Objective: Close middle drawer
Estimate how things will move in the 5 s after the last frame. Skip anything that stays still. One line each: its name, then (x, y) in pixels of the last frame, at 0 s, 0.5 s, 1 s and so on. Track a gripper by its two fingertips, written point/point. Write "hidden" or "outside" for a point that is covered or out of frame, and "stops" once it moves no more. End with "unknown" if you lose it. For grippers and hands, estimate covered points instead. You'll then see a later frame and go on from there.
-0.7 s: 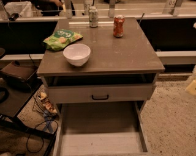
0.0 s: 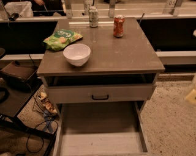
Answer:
robot gripper: (185, 98)/(180, 100) (183, 104)/(180, 105) (182, 110)/(179, 111) (181, 116)/(179, 118) (178, 121)/(176, 123) (171, 128)/(170, 130) outside outside outside outside outside

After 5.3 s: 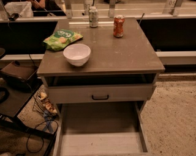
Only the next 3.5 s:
grey drawer with black handle: (100, 132) (100, 132) (100, 128) (100, 124) (100, 121) (100, 119) (100, 116) (100, 114)
robot gripper: outside outside outside (117, 144)/(116, 147) (114, 140)/(113, 142) (110, 133)/(109, 136) (106, 127)/(104, 130) (105, 126)/(104, 129)

